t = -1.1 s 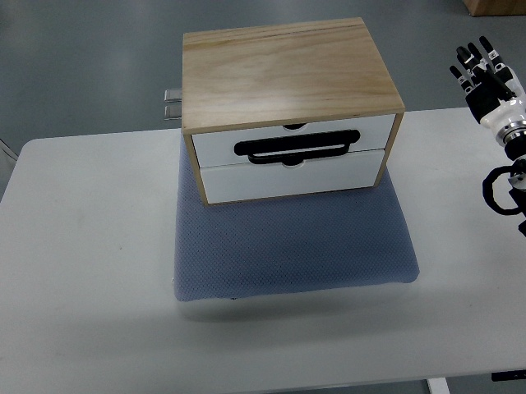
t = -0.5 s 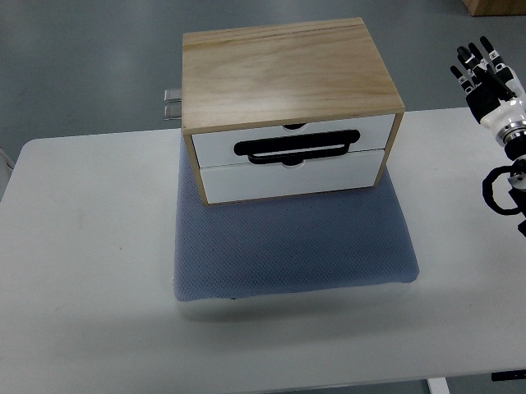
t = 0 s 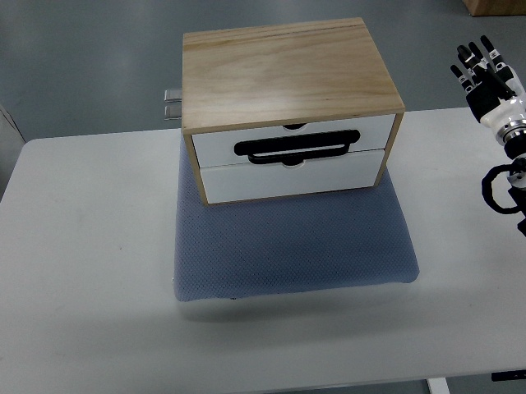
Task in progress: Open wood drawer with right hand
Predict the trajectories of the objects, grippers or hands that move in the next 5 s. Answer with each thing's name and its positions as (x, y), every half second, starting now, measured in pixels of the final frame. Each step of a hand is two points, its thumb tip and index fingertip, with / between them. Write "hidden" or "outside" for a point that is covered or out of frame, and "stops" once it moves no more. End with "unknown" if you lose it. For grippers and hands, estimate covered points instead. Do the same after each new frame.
right robot hand: (460, 48)/(483, 37) (464, 41)/(490, 27) (468, 34)/(496, 12) outside outside (347, 141)/(278, 89) (345, 150)/(279, 99) (341, 165)/(281, 116) (338, 180)/(283, 133) (333, 189)/(282, 145) (329, 198)/(280, 155)

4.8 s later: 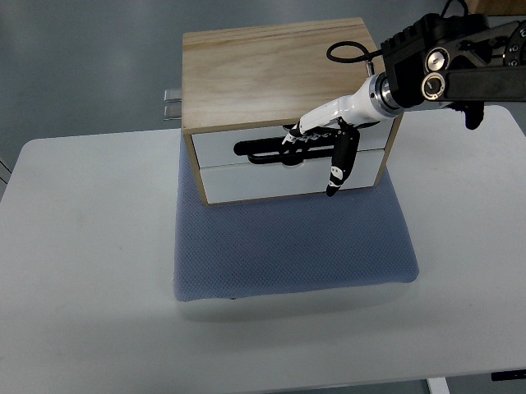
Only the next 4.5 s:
white-fronted wooden drawer with black handle: (293, 140) (293, 144) (295, 155) (297, 165) (297, 171) stops
right robot hand: (330, 195)/(280, 153) (329, 202)/(279, 159) (339, 221)/(281, 180) (348, 239)/(284, 201) (354, 250)/(285, 213) (349, 247)/(279, 212) (322, 203)/(246, 156) (291, 140)/(206, 76) outside outside

